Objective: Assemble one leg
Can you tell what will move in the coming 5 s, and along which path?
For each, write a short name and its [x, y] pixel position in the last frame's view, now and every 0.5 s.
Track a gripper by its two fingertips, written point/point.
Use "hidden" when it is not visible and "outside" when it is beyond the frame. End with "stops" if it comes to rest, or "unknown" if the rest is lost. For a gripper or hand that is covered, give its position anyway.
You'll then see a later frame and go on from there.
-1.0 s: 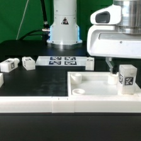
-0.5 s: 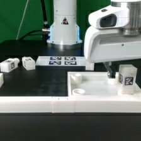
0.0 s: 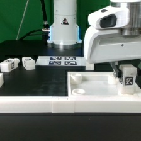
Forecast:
gripper: [121, 77]/[136, 75] [121, 76]/[134, 76] [121, 75]/[133, 78] [123, 74]/[129, 79] [128, 74]/[127, 78] [128, 74]/[126, 79] [129, 72]/[125, 82] [129, 71]/[125, 82] [123, 70]/[129, 81] [114, 71]/[135, 79] [115, 76]/outside

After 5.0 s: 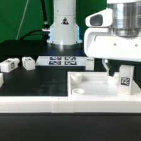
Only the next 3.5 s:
gripper: [115, 76]/outside [118, 77]/[134, 79] [119, 77]/[131, 79] [117, 76]/[126, 79] [121, 75]/[123, 80] [125, 74]/[124, 79] [124, 74]/[123, 79] [125, 72]/[122, 82]

